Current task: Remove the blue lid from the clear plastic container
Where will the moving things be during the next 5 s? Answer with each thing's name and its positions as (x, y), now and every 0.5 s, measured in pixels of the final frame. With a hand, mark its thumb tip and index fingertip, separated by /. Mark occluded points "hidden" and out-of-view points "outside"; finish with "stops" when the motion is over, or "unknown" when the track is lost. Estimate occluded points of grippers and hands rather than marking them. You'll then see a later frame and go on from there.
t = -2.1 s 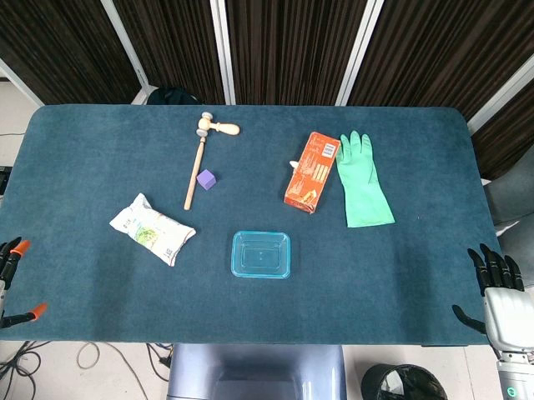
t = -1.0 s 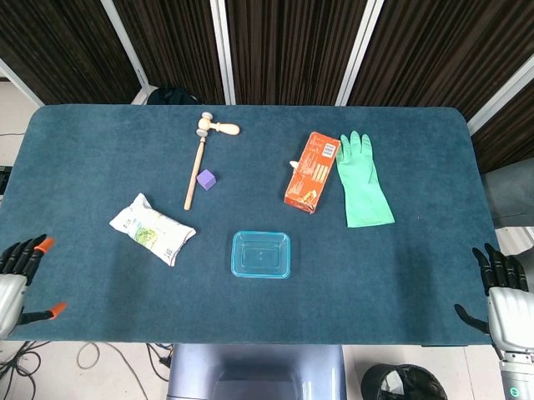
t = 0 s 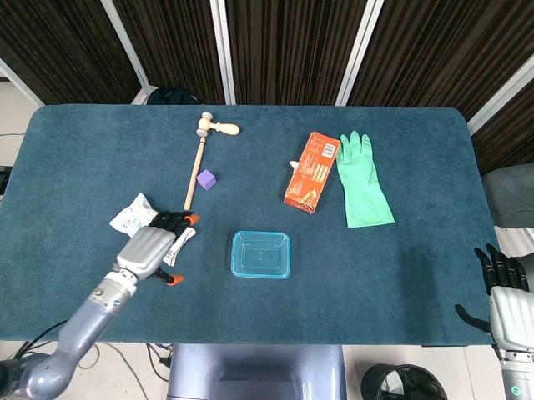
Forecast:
blue plastic lid: (261, 254) (261, 254) (261, 254) (264, 254) (265, 251) (266, 251) (267, 251) (272, 249) (265, 246) (264, 243) (267, 247)
clear plastic container: (261, 255) (261, 255) (261, 255) (264, 255) (265, 252) (266, 252) (267, 251) (272, 250) (265, 247) (264, 244) (267, 248)
left robot hand: (182, 278)/(198, 217) (219, 282)/(233, 223) (241, 279)/(253, 223) (251, 280)/(260, 223) (254, 281)/(263, 224) (254, 280)/(263, 223) (258, 278)/(268, 223) (257, 271)/(279, 221) (249, 267)/(274, 218) (249, 265)/(273, 216) (250, 268)/(276, 220)
right robot hand: (456, 306)/(476, 248) (457, 306)/(477, 248) (457, 305)/(479, 248) (457, 304)/(479, 248) (456, 304)/(479, 248) (457, 305)/(479, 248) (457, 304)/(480, 248) (456, 305)/(478, 248) (447, 300)/(465, 242) (398, 287)/(407, 230) (357, 285)/(363, 231)

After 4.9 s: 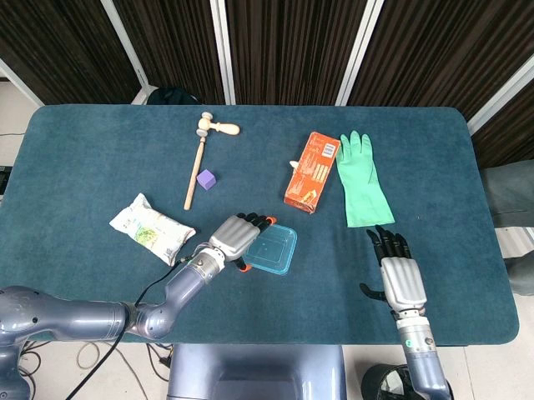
left robot hand: (249, 267)/(275, 219) (252, 271)/(278, 222) (253, 271)/(279, 222) (253, 267)/(278, 218) (257, 267)/(281, 220) stops
right robot hand: (361, 285)/(367, 231) (339, 284)/(346, 231) (312, 278)/(320, 225) (300, 279)/(308, 226) (296, 277)/(303, 224) (295, 278)/(303, 225) (293, 278)/(302, 226) stops

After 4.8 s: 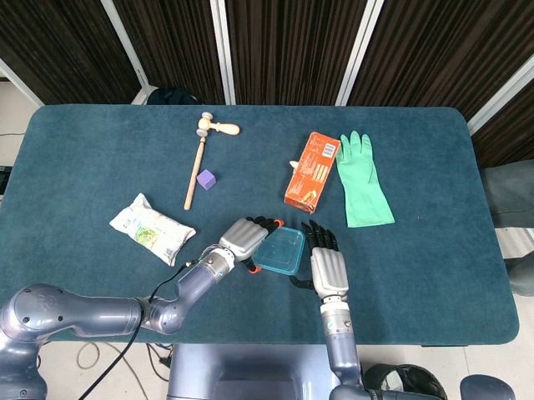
blue plastic lid: (275, 248) (275, 248) (274, 248) (274, 248) (276, 248) (276, 248) (275, 248) (275, 247) (277, 246) (281, 244) (288, 244)
right robot hand: (290, 277)/(302, 223) (290, 275)/(302, 221) (288, 273)/(302, 218) (284, 271)/(301, 215) (282, 270)/(300, 214) (284, 271)/(298, 224) (283, 270)/(289, 243) (282, 270)/(289, 250) (284, 267)/(291, 247) (289, 263)/(294, 243) (299, 259)/(297, 241)

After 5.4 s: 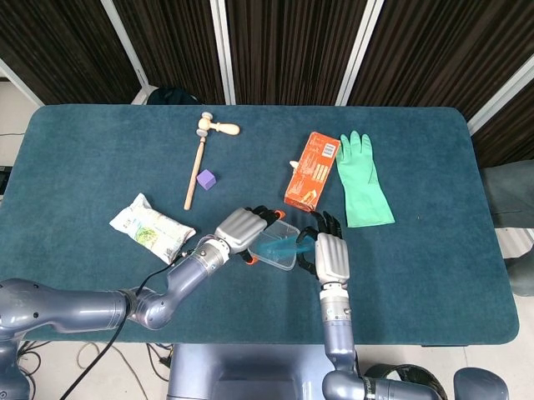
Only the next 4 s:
blue plastic lid: (286, 246) (287, 242) (287, 240) (297, 230) (336, 223) (376, 236) (386, 258) (385, 273) (385, 273)
clear plastic container: (270, 242) (267, 241) (259, 239) stops
left robot hand: (255, 260)/(284, 213) (251, 256)/(278, 208) (246, 251)/(271, 199) (236, 244)/(258, 189) (206, 239)/(223, 179) (170, 244)/(181, 181) (151, 253)/(158, 189) (130, 266)/(134, 200) (109, 280)/(112, 214)
right robot hand: (299, 254)/(298, 242) (301, 247)/(300, 238) (302, 242)/(301, 233) (313, 233)/(312, 224) (352, 227)/(350, 218) (391, 241)/(390, 225) (402, 261)/(407, 225) (420, 286)/(430, 234) (441, 306)/(446, 250)

